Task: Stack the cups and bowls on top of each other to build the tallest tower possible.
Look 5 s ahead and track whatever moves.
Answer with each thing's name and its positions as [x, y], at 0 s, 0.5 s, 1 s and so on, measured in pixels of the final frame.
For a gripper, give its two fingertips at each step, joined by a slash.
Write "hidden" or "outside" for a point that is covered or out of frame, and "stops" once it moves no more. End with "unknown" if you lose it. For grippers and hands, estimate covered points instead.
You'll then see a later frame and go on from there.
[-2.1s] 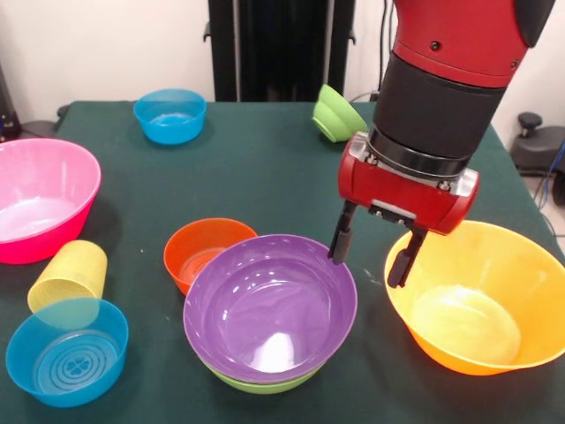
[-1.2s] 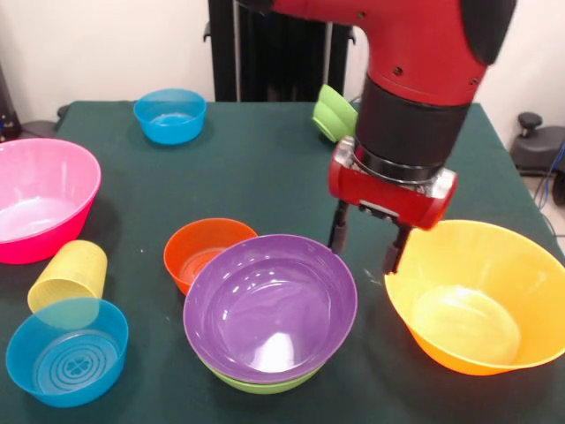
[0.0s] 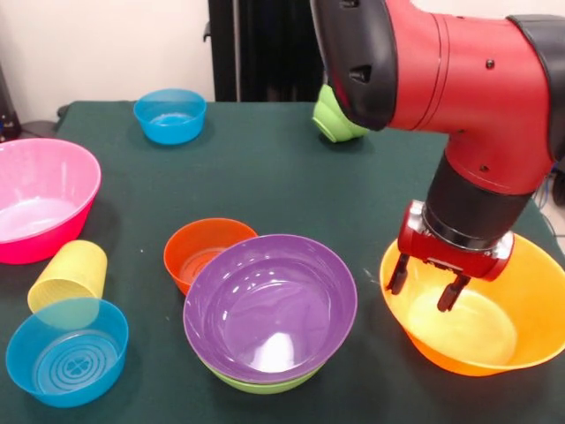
purple bowl: [270, 308] [270, 308] [270, 308] [270, 308] [270, 308] [270, 308] [270, 308] [268, 310] [260, 315] stops
gripper: [440, 310]/[403, 297] [437, 304]/[399, 290] [447, 262]/[404, 247] [421, 256]/[378, 240] [378, 267]/[339, 250] [390, 270]/[351, 253] [401, 273]/[364, 258] [394, 282]/[357, 266] [384, 312]/[349, 296] [382, 319]/[347, 303] [386, 319]/[351, 303]

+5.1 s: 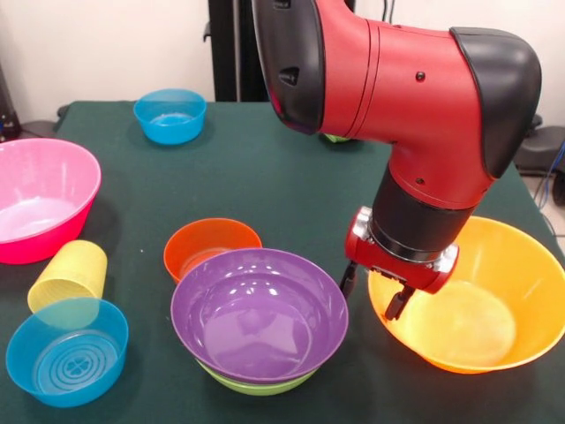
large yellow-orange bowl: [468, 295] [469, 321] [469, 322] [468, 324] [467, 327] [454, 326] [445, 321] [462, 312] [444, 303] [297, 304] [109, 315]
gripper: [386, 319]/[351, 303] [374, 312]/[368, 309] [375, 311]/[370, 308] [375, 310]/[370, 308] [375, 306]/[371, 305] [382, 275]/[382, 275] [398, 252]/[398, 252] [418, 236]/[418, 236] [395, 220]/[395, 220] [232, 205]/[232, 205] [16, 245]/[16, 245]

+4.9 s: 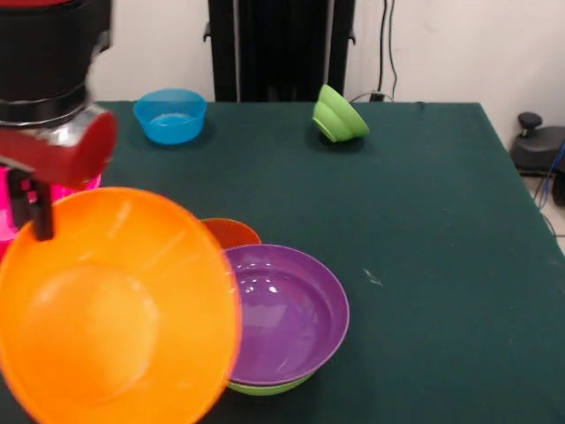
large yellow-orange bowl: [117, 311] [124, 322] [221, 303] [285, 283] [303, 287] [302, 288] [245, 302] [254, 310] stops
purple bowl: [261, 314] [265, 312] [265, 310] [262, 314] [258, 318] [258, 321] [255, 320] [256, 327] stops
wide green bowl: [260, 335] [260, 335] [260, 335] [260, 337] [259, 340] [258, 345] [254, 345] [256, 351] stops
gripper: [46, 233]/[46, 233] [30, 249]/[30, 249] [153, 230]/[153, 230] [239, 232]/[239, 232] [231, 225]/[231, 225] [233, 229]/[233, 229] [245, 236]/[196, 226] [248, 236]/[199, 225] [260, 230]/[210, 218] [282, 179]/[231, 166] [284, 146]/[230, 134]

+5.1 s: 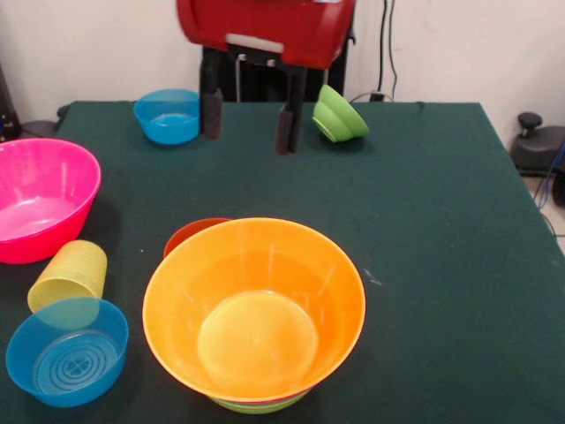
gripper: [270, 153]/[216, 141] [193, 207]/[144, 194] [205, 213]/[158, 199] [206, 197]/[161, 184] [140, 199]/[101, 185] [56, 241]/[22, 225] [71, 267]/[38, 252] [87, 274]/[54, 260] [46, 238]/[10, 223] outside outside

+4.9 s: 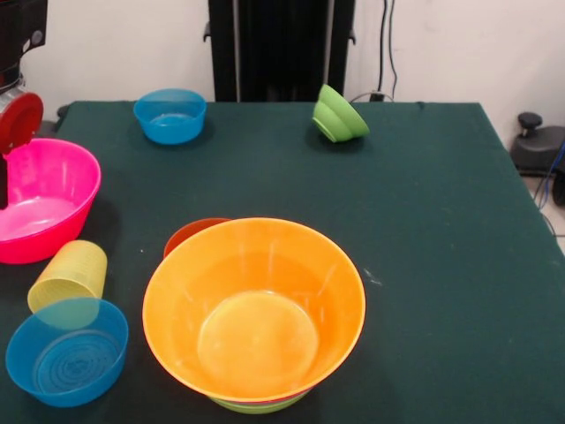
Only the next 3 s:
gripper: outside outside [3, 223]/outside [20, 234]/outside [111, 246]/[70, 232] [157, 238]/[116, 226] [155, 223]/[116, 212]

